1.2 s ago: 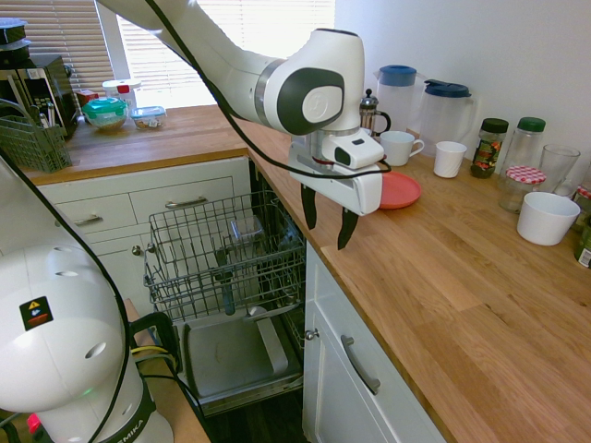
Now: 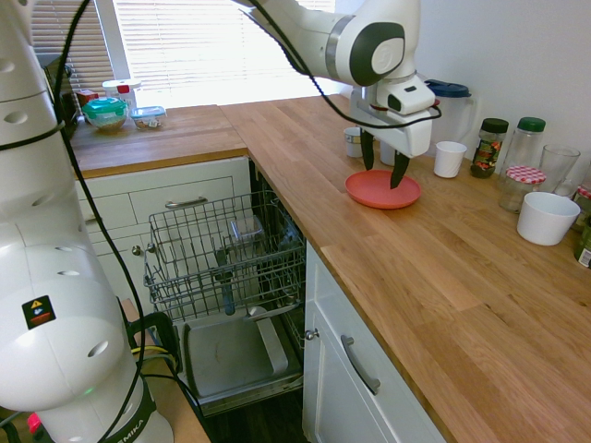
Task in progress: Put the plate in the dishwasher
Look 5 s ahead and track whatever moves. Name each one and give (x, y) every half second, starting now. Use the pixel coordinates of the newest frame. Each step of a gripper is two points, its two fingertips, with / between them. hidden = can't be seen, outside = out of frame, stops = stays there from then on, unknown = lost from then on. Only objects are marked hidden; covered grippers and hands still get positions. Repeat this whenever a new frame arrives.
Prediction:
red plate: (383, 189) (383, 189) (383, 189) (383, 189) (383, 189) (383, 189) (382, 189) (379, 181) (377, 164) (371, 149) (330, 158)
gripper: (399, 194)/(375, 176) (425, 201)/(402, 182) (419, 215)/(398, 196) (415, 219)/(395, 200) (417, 221)/(397, 202) (416, 220)/(400, 204) (412, 218)/(405, 210) (410, 211)/(410, 210) (420, 183)/(420, 182) (399, 140)/(399, 140) (319, 127)/(319, 127)

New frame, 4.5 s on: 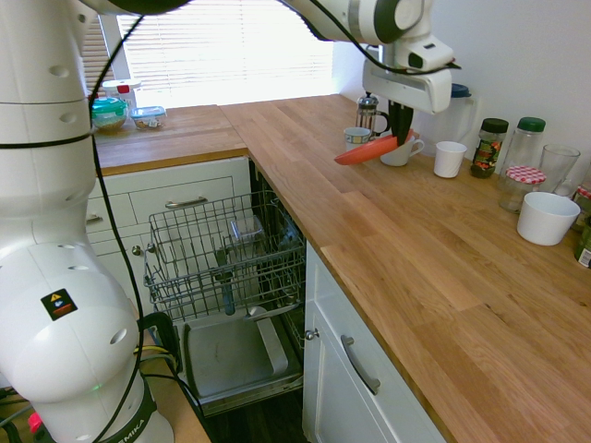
red plate: (374, 149) (333, 157) (292, 166) (256, 177) (236, 192) (217, 207) (204, 221) (206, 230) (207, 239) stops
gripper: (403, 142)/(403, 142) (322, 126)/(322, 126) (306, 147)/(306, 147) (266, 147)/(266, 147) (211, 156)/(211, 156) (200, 174)/(200, 174) (201, 192)/(201, 192) (204, 203)/(204, 203) (203, 212)/(203, 212) (205, 210)/(204, 212) (202, 197)/(197, 206)

